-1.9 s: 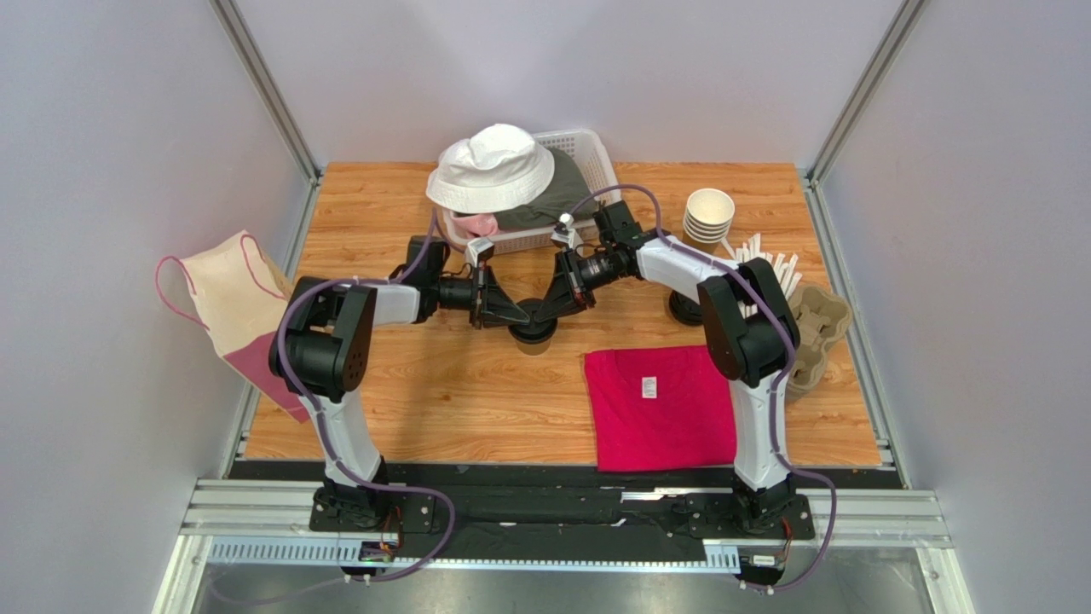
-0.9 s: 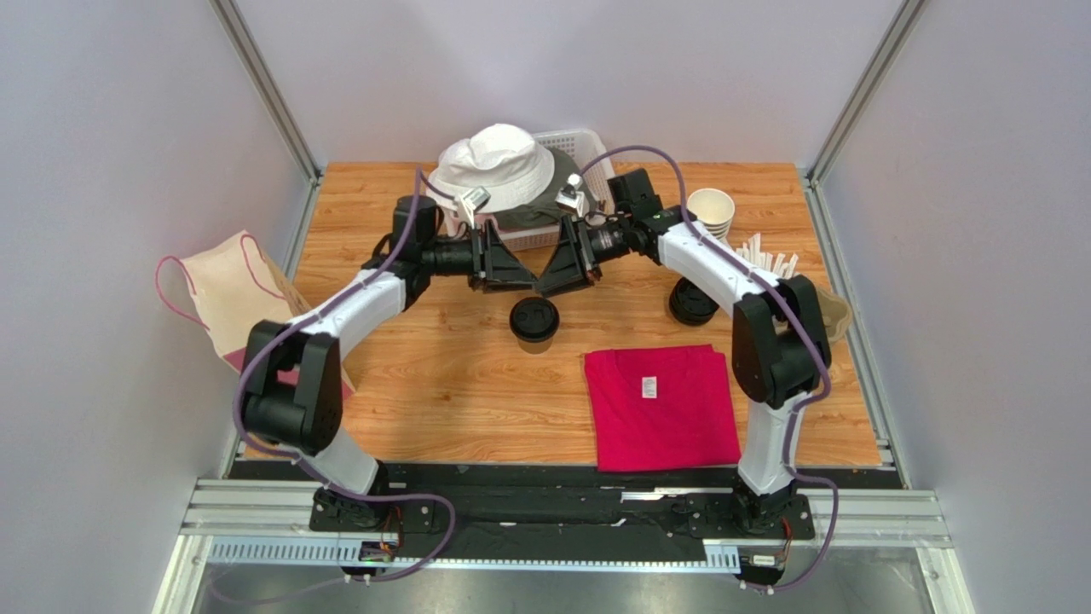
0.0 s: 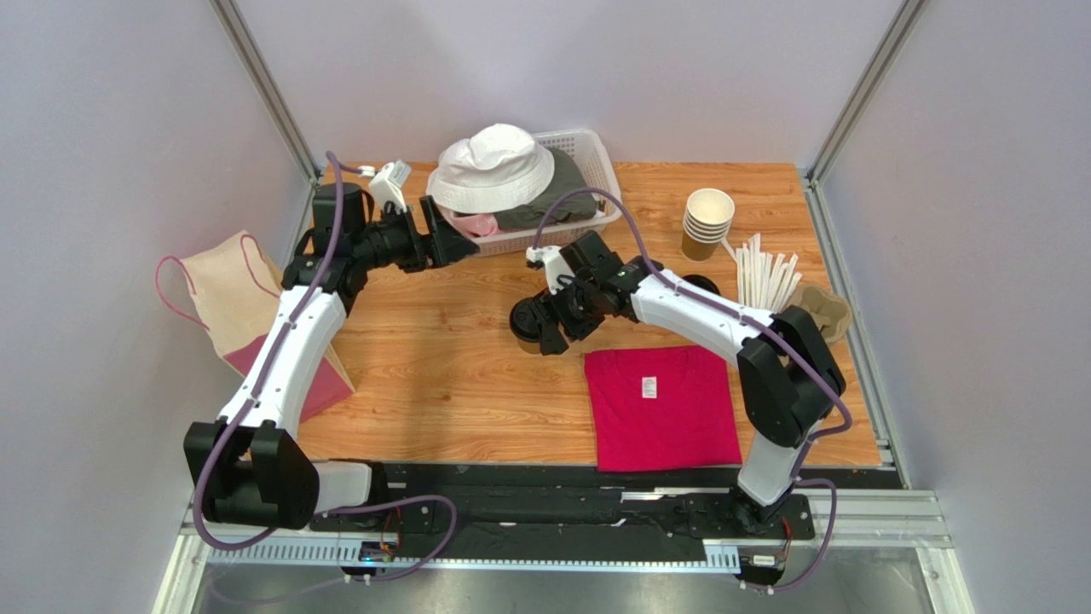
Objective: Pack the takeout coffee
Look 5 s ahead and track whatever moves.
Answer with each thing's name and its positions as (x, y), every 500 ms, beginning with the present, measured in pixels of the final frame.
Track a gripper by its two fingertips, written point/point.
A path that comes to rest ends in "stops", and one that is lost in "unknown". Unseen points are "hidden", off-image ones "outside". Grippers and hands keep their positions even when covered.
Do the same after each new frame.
coffee cup with black lid: (532, 324) (512, 311) (486, 285) stops
robot's left gripper: (450, 252)/(477, 247) (441, 255)/(468, 247) (424, 253)/(451, 243) (425, 254)/(449, 244) (441, 262)/(449, 255) (454, 271)/(454, 271) (461, 277)/(461, 277) (462, 277)/(462, 277) (462, 276)/(462, 276) (459, 275)/(459, 275) (447, 271)/(454, 268)
robot's right gripper: (544, 351)/(566, 334) (521, 341)/(542, 325) (494, 316)/(514, 301) (491, 314)/(513, 298) (514, 268)/(525, 264) (477, 259)/(481, 259) (479, 272)/(481, 272) stops

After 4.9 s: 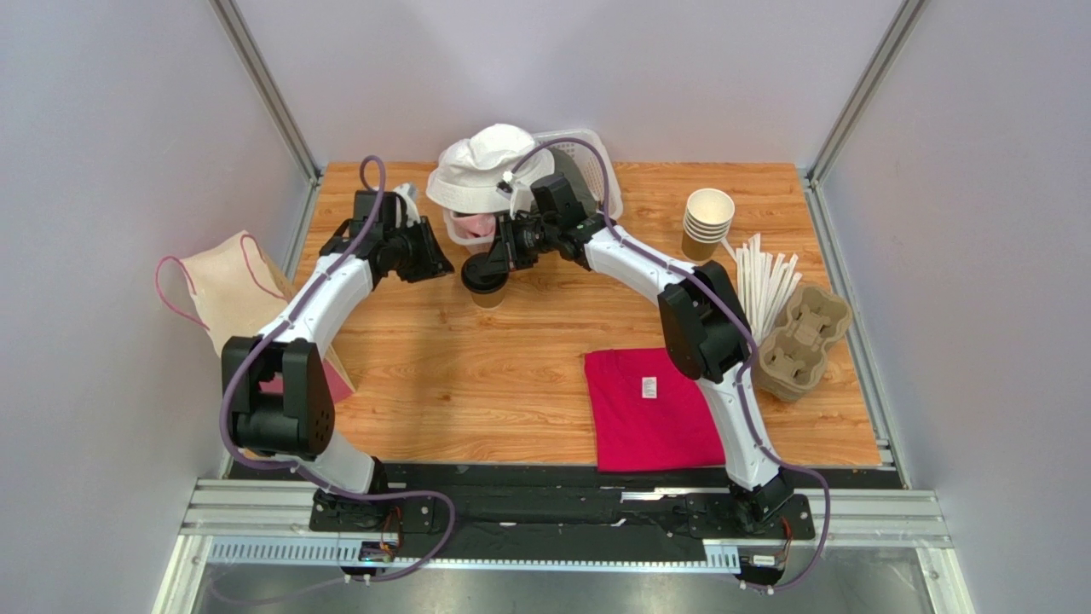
robot's left gripper: (446, 272)/(453, 269) (459, 275)/(463, 274) (459, 274)/(463, 273) (456, 265)/(459, 264) (457, 292)/(459, 291) (443, 263)/(453, 261) (438, 269)/(455, 264) (432, 231)/(470, 233) (458, 226)/(494, 241) (461, 230)/(496, 246) (462, 240)/(497, 254)
robot's right gripper: (483, 272)/(484, 272) (483, 272)/(484, 272) (483, 272)/(485, 272) (483, 272)/(485, 272) (484, 272)/(486, 272) (483, 272)/(486, 272) (484, 267)/(490, 267) (533, 190)/(553, 183) (772, 244)/(802, 250) (793, 320)/(809, 325) (784, 304)/(799, 306)

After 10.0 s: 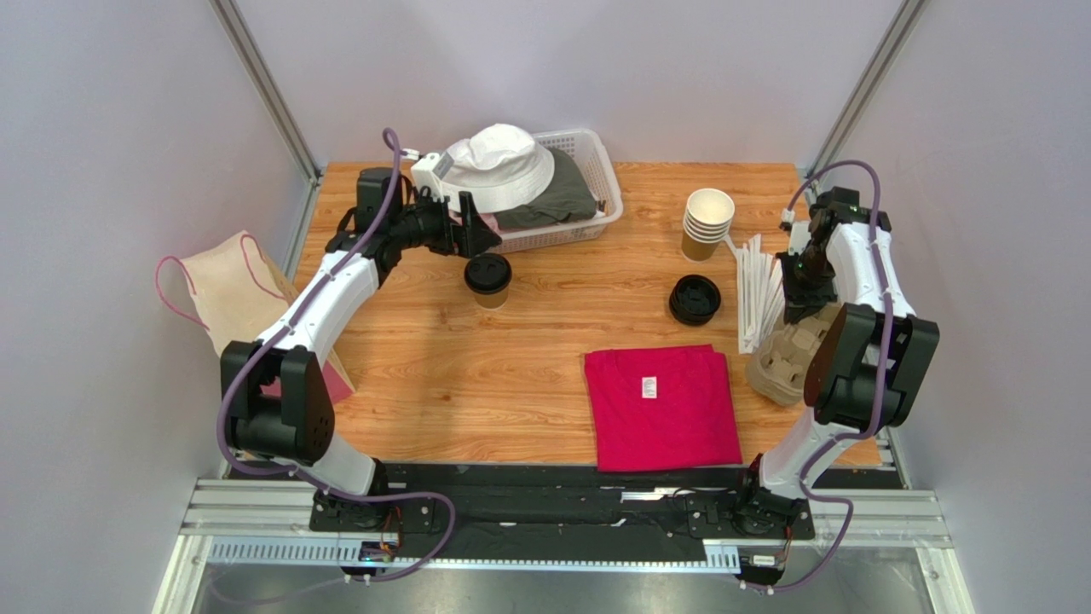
cardboard cup carrier: (801, 343) (805, 339) (803, 323) (720, 294) (634, 300) (620, 305) (569, 299) (492, 314) (450, 322) (427, 320) (419, 315)
robot's left gripper: (469, 233)/(500, 239) (473, 231)/(503, 237) (476, 231)/(506, 238) (472, 226)/(504, 232) (456, 218)/(489, 222) (433, 210)/(469, 214) (385, 183)/(426, 184) (345, 176)/(391, 173) (250, 178)/(310, 163) (244, 197)/(304, 177) (239, 216)/(300, 195)
robot's right gripper: (789, 321)/(789, 321) (796, 314)/(796, 314) (801, 293)/(801, 293) (698, 245)/(698, 245) (608, 277)/(608, 277) (595, 293)/(595, 293) (545, 283)/(545, 283) (473, 306)/(473, 306) (419, 311)/(419, 311) (404, 307)/(404, 307) (381, 311)/(397, 272)

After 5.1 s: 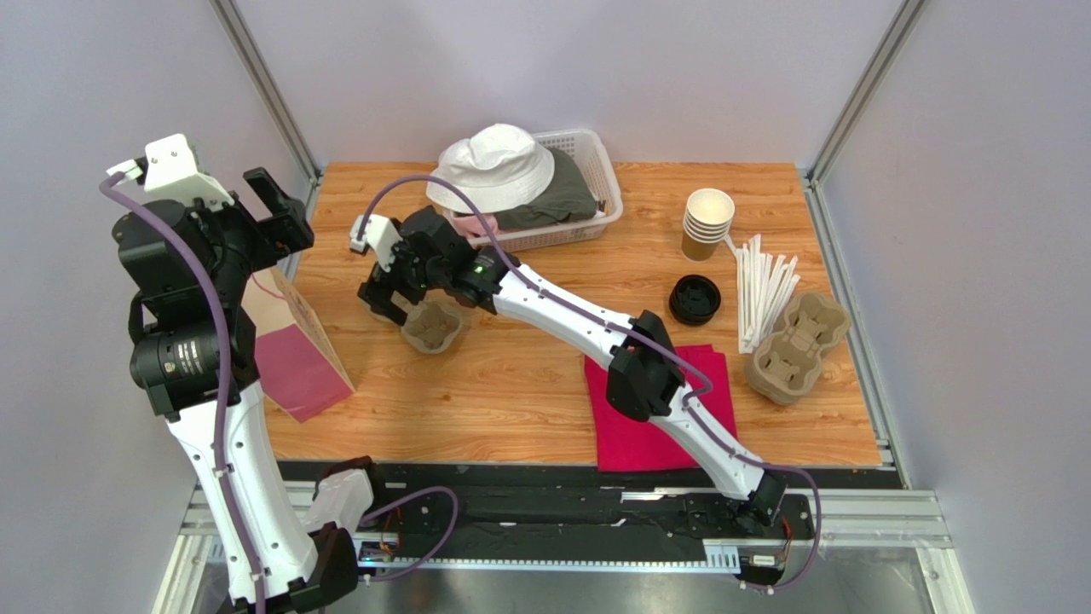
tan and pink paper bag: (261, 326) (261, 326) (261, 326) (266, 329) (297, 262) (385, 215) (491, 251) (516, 306) (516, 325) stops
robot's left gripper: (236, 223)/(297, 201) (221, 291)/(279, 264) (261, 309)/(306, 289) (259, 263)/(259, 263) (235, 211)/(235, 211) (361, 150)/(361, 150) (484, 190)/(484, 190) (513, 262)/(513, 262) (496, 309)/(496, 309) (496, 300)/(485, 327) (445, 301)/(450, 358)
robot's right gripper: (376, 307)/(395, 265) (419, 217)/(448, 179) (458, 204)/(490, 172) (505, 160)/(542, 133) (549, 126)/(591, 107) (584, 111)/(630, 95) (657, 135)/(703, 122) (628, 183)/(664, 159) (563, 259)/(583, 218) (524, 243)/(533, 222) (543, 234)/(543, 234)

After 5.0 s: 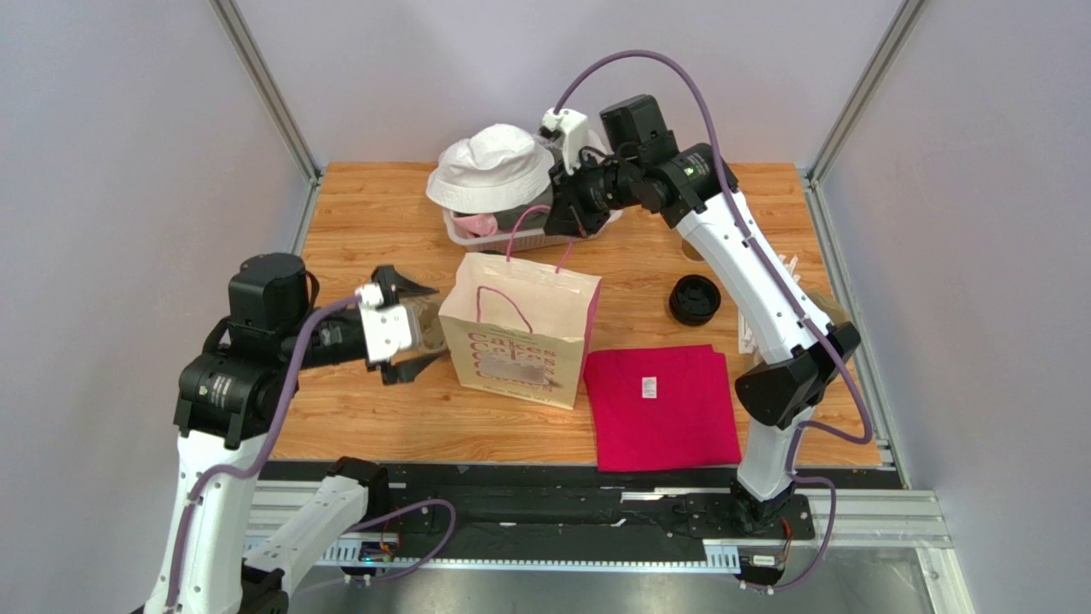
robot's left gripper: (440, 292)/(451, 349) (429, 241)/(460, 255) (440, 246)/(468, 253) (463, 268)/(463, 268) (477, 263)/(477, 263) (495, 274)/(495, 274) (489, 249)/(498, 263) (408, 221)/(434, 230) (376, 250)/(408, 246) (348, 256)/(382, 251) (349, 280)/(372, 278)
robot's right gripper: (549, 229)/(549, 229) (558, 244)/(558, 244) (560, 241)/(560, 241) (543, 245)/(564, 244) (535, 218)/(561, 196) (517, 245)/(538, 220) (523, 266)/(539, 230) (504, 270)/(504, 222) (499, 277)/(493, 255) (513, 259)/(513, 259) (522, 265)/(522, 265)

